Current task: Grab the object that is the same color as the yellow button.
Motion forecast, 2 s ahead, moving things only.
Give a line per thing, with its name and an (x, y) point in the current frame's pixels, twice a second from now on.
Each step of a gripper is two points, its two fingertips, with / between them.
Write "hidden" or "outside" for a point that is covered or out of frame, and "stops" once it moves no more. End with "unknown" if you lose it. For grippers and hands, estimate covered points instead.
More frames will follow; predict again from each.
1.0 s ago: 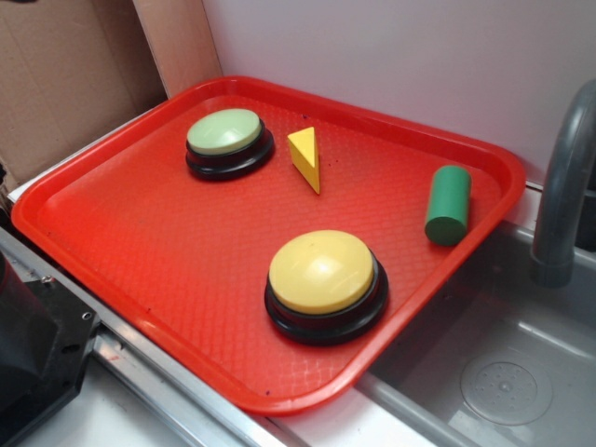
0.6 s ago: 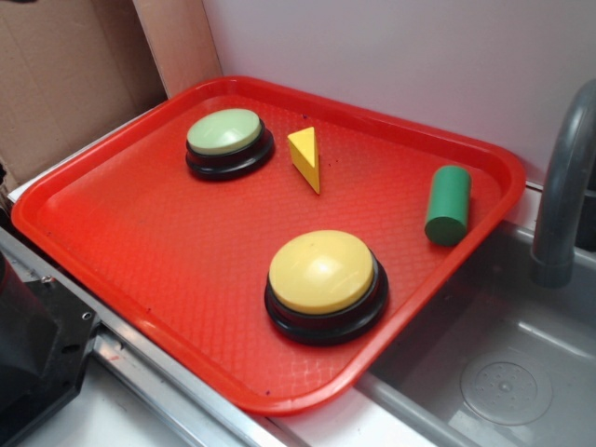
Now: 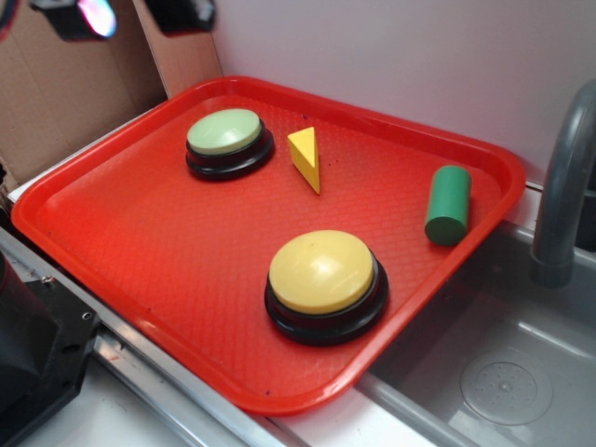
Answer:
robot's right gripper: (122, 46)/(200, 39) (237, 119)/(309, 103) (272, 166)/(339, 156) (289, 172)/(339, 164) (292, 159)/(329, 154)

